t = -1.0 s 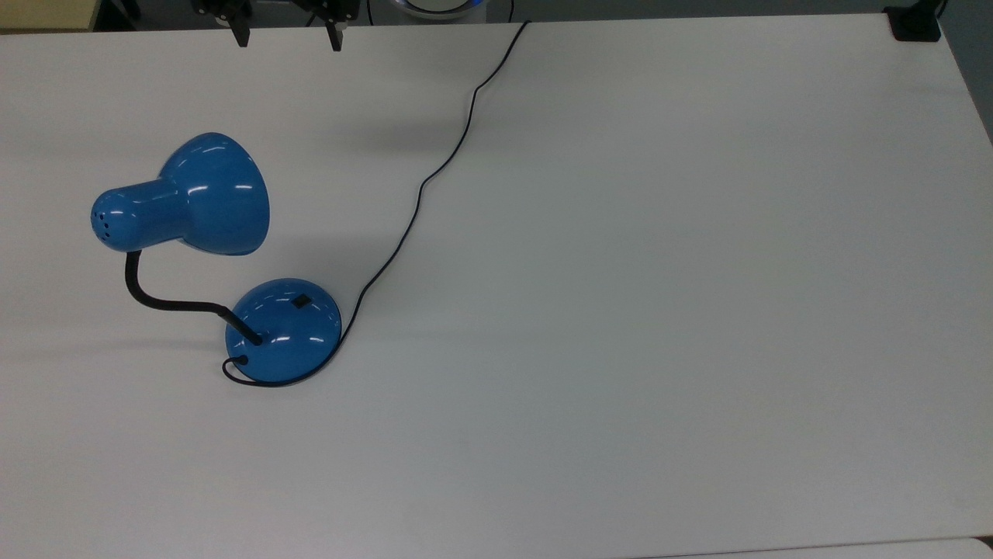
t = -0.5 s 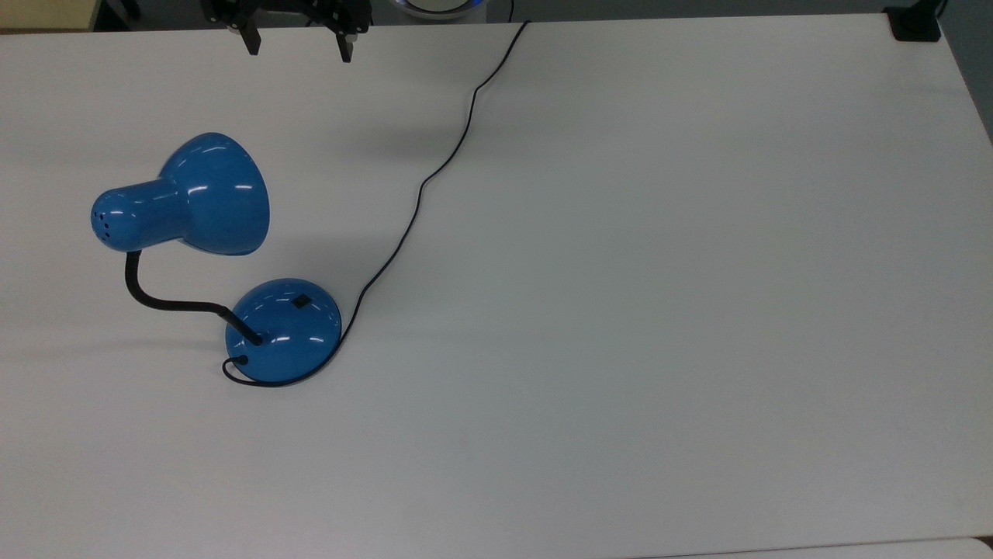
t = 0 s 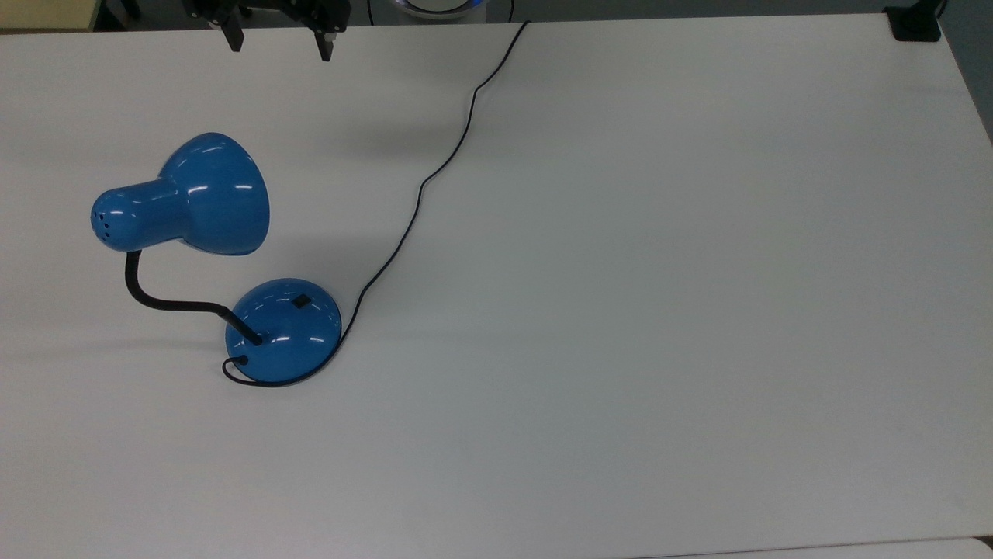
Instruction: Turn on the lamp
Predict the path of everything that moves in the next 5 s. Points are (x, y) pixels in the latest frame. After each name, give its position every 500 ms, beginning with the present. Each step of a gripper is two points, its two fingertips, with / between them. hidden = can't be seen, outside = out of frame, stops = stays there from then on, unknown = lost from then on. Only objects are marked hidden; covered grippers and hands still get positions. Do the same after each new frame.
gripper: (243, 47)/(323, 55) (276, 62)/(298, 65) (269, 115)/(270, 116) (302, 191)/(302, 191) (322, 243)/(323, 243) (318, 270)/(319, 271) (302, 304)/(302, 304) (302, 309)/(302, 310) (299, 316)/(299, 317) (283, 314)/(284, 314) (289, 303)/(290, 304)

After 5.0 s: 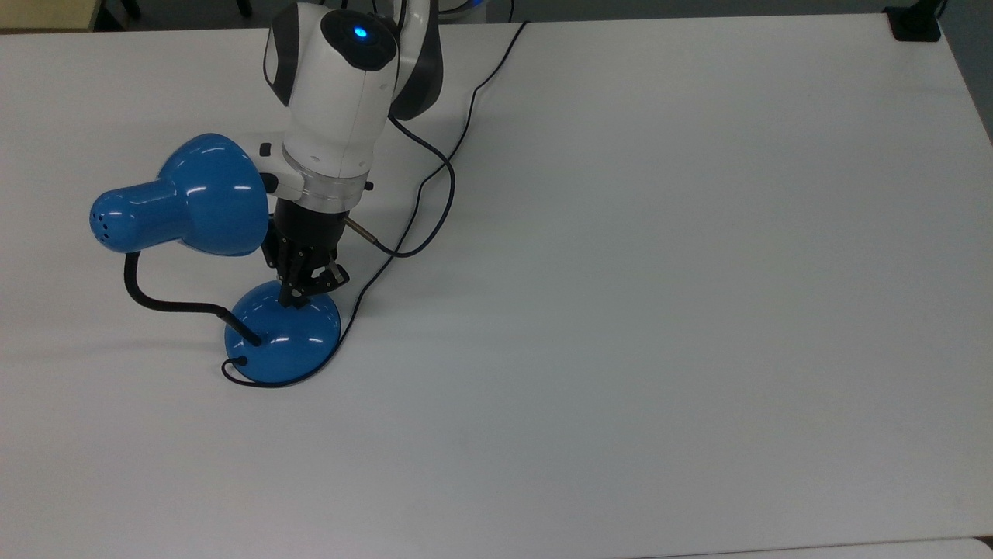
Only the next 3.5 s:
gripper: (288, 303)/(289, 304) (295, 303)/(295, 304) (295, 304)/(295, 304) (293, 306)/(294, 306) (305, 271)/(305, 271) (349, 175)/(349, 175) (296, 81)/(342, 88) (294, 37)/(377, 39)

